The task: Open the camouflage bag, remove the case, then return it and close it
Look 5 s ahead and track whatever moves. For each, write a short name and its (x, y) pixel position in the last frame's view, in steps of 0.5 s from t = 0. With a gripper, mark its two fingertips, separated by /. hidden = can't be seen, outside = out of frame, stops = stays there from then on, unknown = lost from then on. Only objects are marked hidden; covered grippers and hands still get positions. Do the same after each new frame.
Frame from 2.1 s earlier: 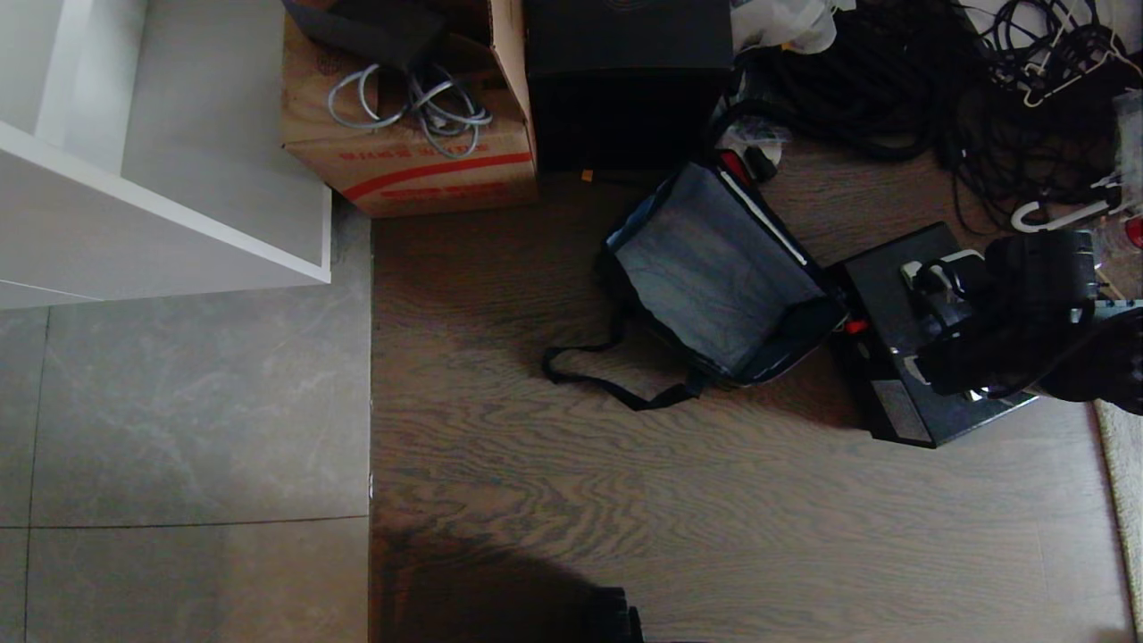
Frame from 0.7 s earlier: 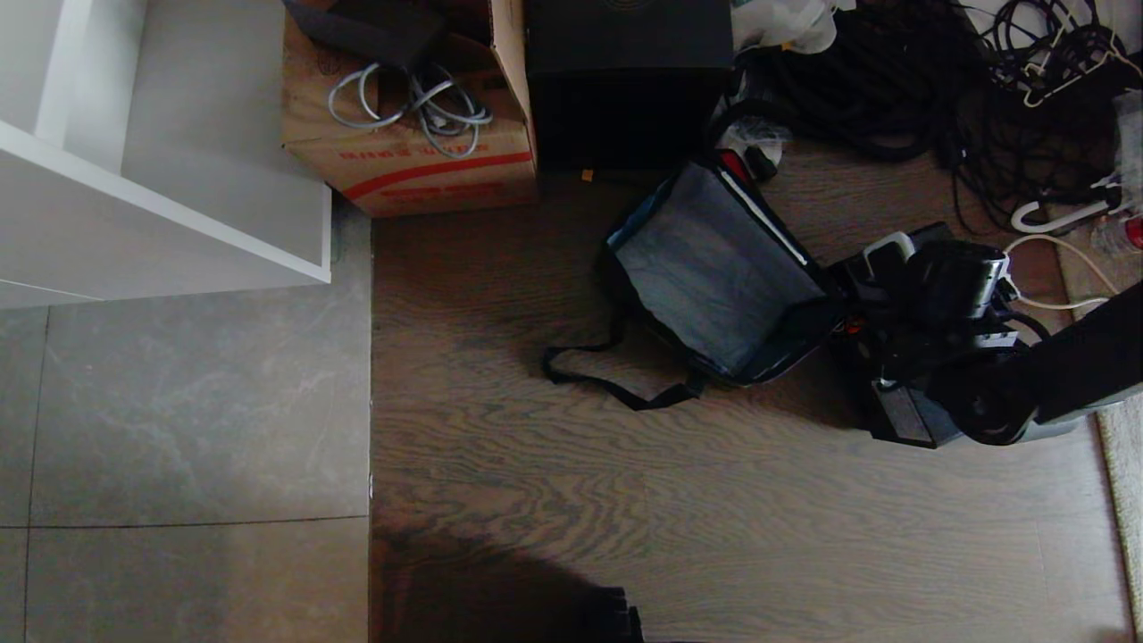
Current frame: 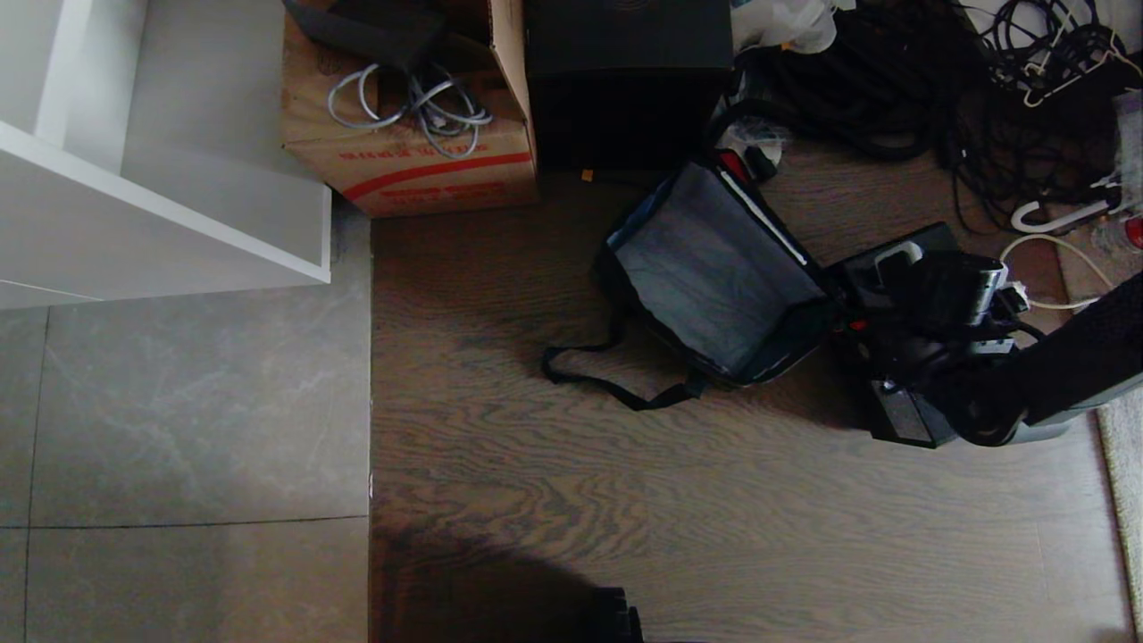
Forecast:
black case with handle and red switch: (925, 334) (930, 332) (942, 330) (951, 329) (951, 330) (954, 321) (937, 272) (919, 224) (866, 185) (797, 198) (760, 215)
robot's right gripper: (925, 310)/(1019, 277) (971, 301)/(1069, 271) (1029, 286)/(1130, 258) (1041, 296)/(1108, 276) (1060, 293)/(1075, 288) (1074, 282)/(1087, 278) outside (1097, 115)/(1116, 106) (982, 75)/(1001, 64) (874, 93)/(890, 83) (818, 117)/(833, 107)

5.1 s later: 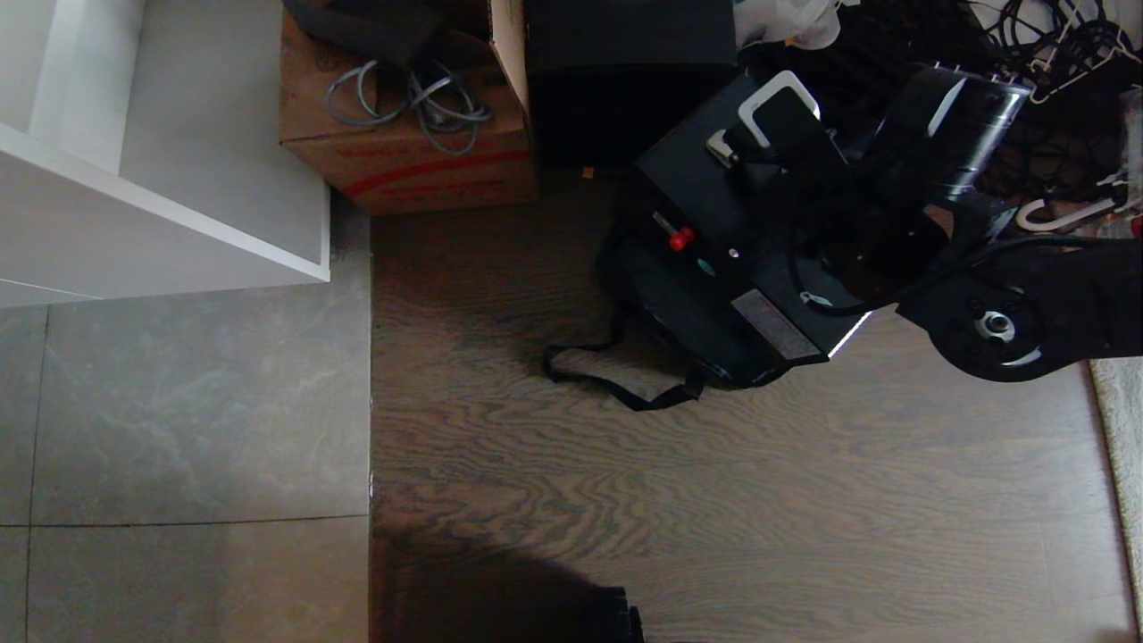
black case with handle and red switch: (752, 220) (745, 225) (731, 237) (721, 230) (718, 232) (732, 239) (746, 246) (753, 248) (759, 256) (755, 265) (744, 266)
robot's right gripper: (810, 122)/(825, 112) (803, 130)/(818, 120) (791, 152)/(806, 143) (783, 145)/(797, 137) (780, 147)/(794, 139) (791, 157)/(805, 148) (811, 173)/(825, 164) (819, 159)/(833, 151) (823, 169)/(838, 160) (812, 183)/(826, 174) (798, 192)/(811, 184)

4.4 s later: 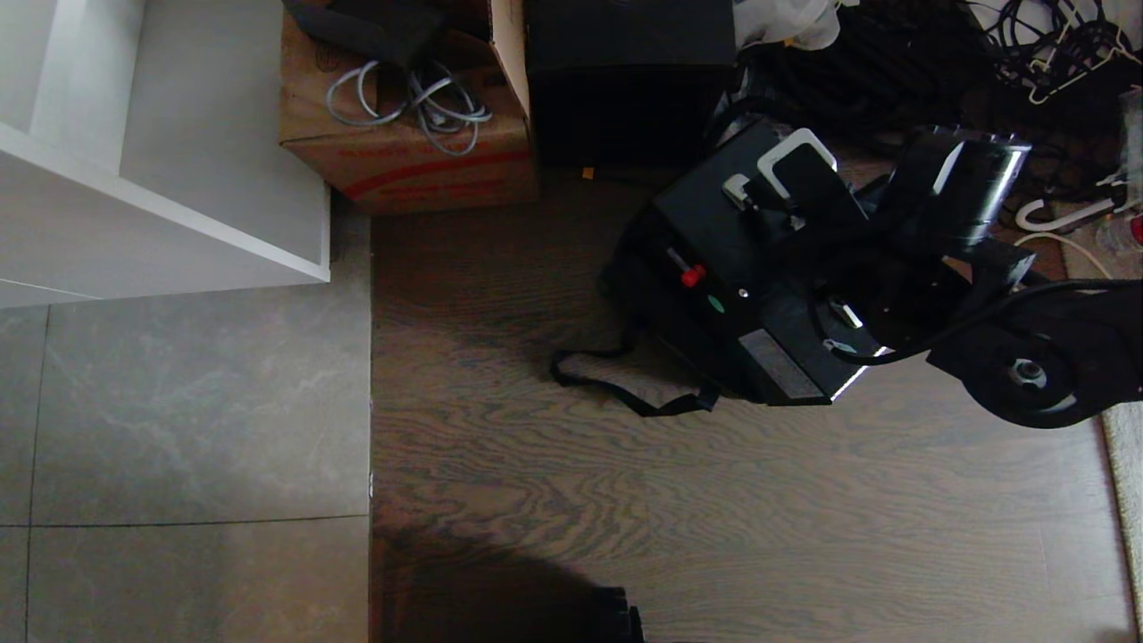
black case with handle and red switch: (757, 264) (747, 266) (736, 268) (728, 268) (721, 274) (716, 280) (714, 294) (711, 300) stops
robot's right gripper: (816, 180)/(830, 171) (800, 191)/(813, 182) (792, 184)/(806, 176) (785, 187)/(798, 179) (773, 191)/(785, 183) (764, 202)/(776, 195) (757, 225)/(768, 218) (747, 235)/(757, 228) (729, 258)/(755, 241) (695, 304)/(748, 265) (711, 333)/(782, 285)

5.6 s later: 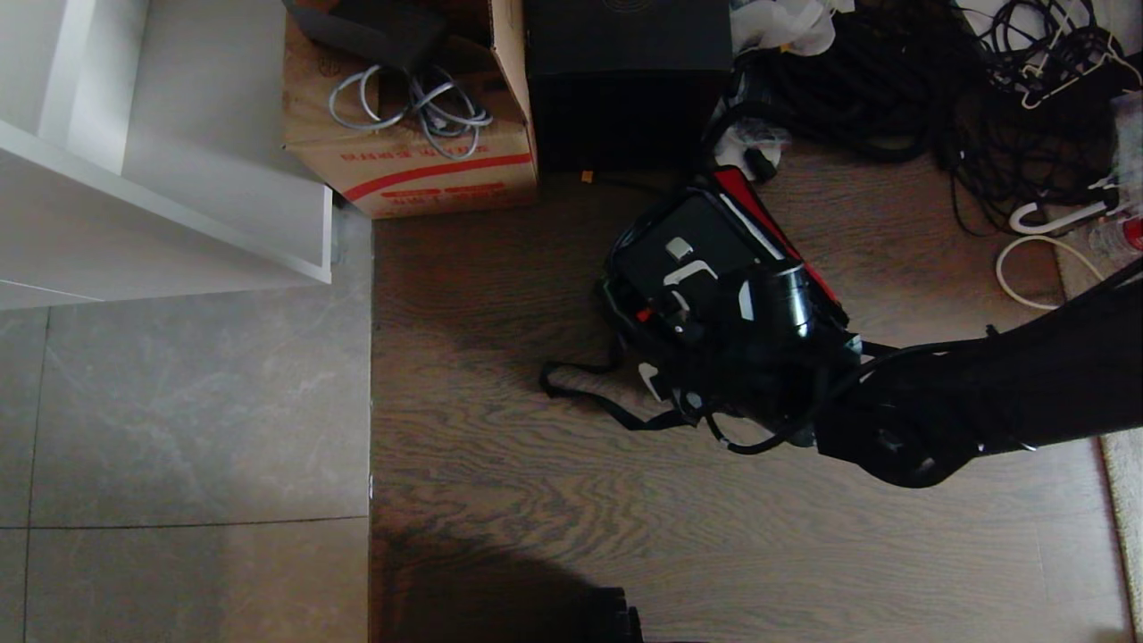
robot's right gripper: (643, 352)/(716, 314) (610, 367)/(680, 337) (593, 364)/(659, 337) (597, 353)/(664, 327) (603, 362)/(668, 337) (602, 368)/(665, 344) (588, 364)/(653, 347) (571, 381)/(640, 372) (571, 340)/(641, 330) (584, 336)/(650, 324) (589, 328)/(654, 315)

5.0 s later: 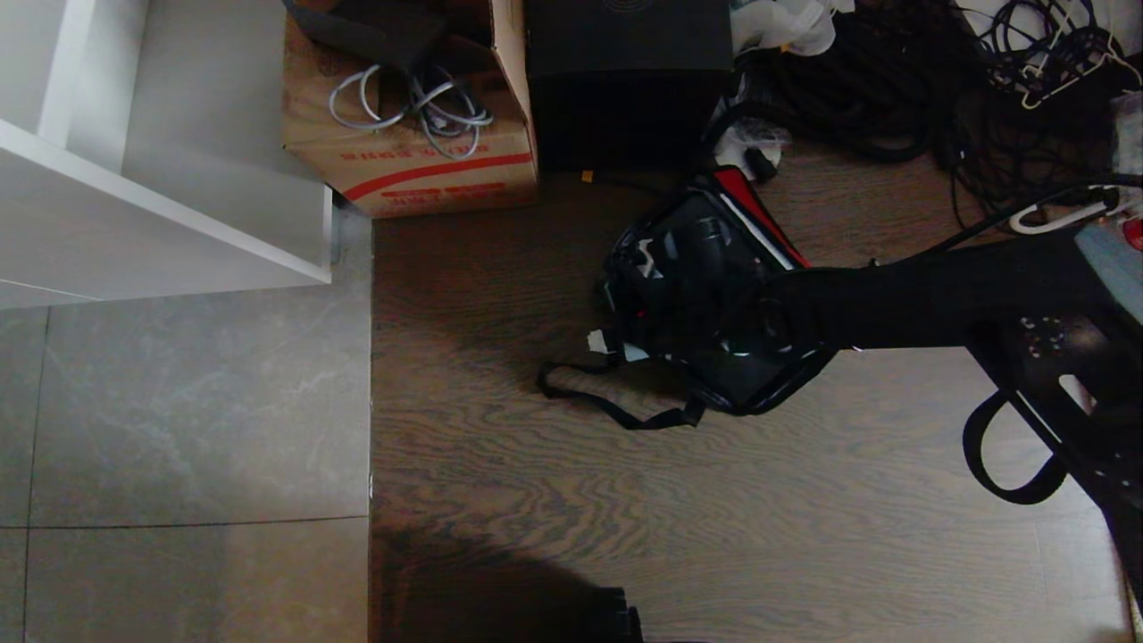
robot's right gripper: (589, 328)/(654, 315) (586, 328)/(651, 321) (558, 302)/(622, 313) (537, 266)/(600, 289) (551, 232)/(617, 250) (552, 278)/(618, 302) (543, 324)/(607, 349) (550, 317)/(614, 332) (564, 292)/(631, 301) (574, 287)/(644, 296) (657, 272)/(728, 292)

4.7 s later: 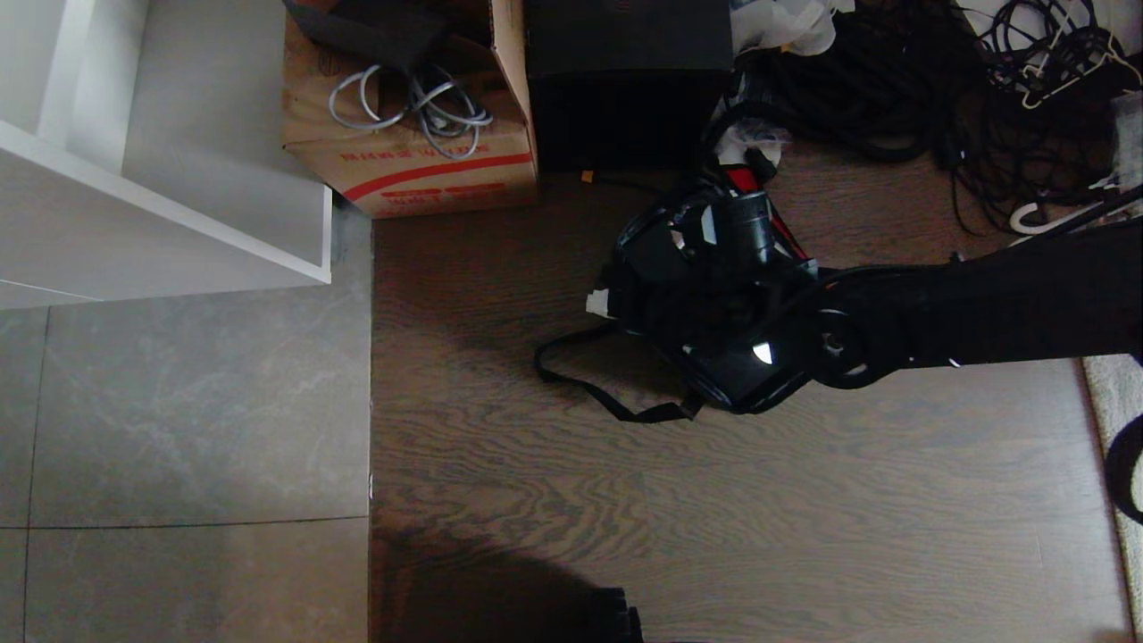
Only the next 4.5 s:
robot's right gripper: (587, 285)/(657, 299) (746, 261)/(815, 291) (834, 261)/(890, 306) (848, 256)/(900, 301) (856, 263)/(883, 328) (854, 274)/(876, 339) (851, 247)/(862, 312) (836, 251)/(843, 316) (827, 235)/(832, 299) (827, 251)/(833, 286)

